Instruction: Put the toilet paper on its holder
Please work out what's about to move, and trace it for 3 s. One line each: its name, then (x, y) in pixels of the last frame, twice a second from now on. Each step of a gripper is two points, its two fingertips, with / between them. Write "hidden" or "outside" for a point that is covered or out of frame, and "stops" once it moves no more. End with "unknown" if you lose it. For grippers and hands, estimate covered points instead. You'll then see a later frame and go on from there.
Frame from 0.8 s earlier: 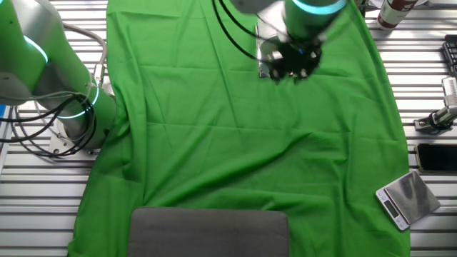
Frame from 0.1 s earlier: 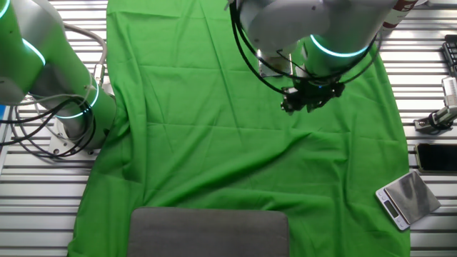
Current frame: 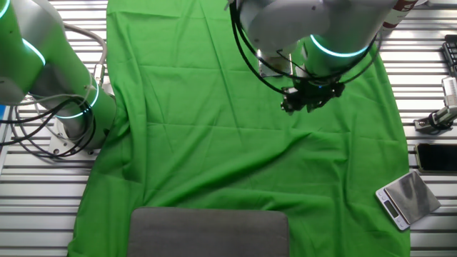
gripper: (292, 112)/(306, 110) (290, 113)/(304, 111) (285, 108)/(300, 108) (285, 108)/(300, 109) (291, 121)/(313, 121) (309, 141)/(331, 139) (307, 141)/(330, 139)

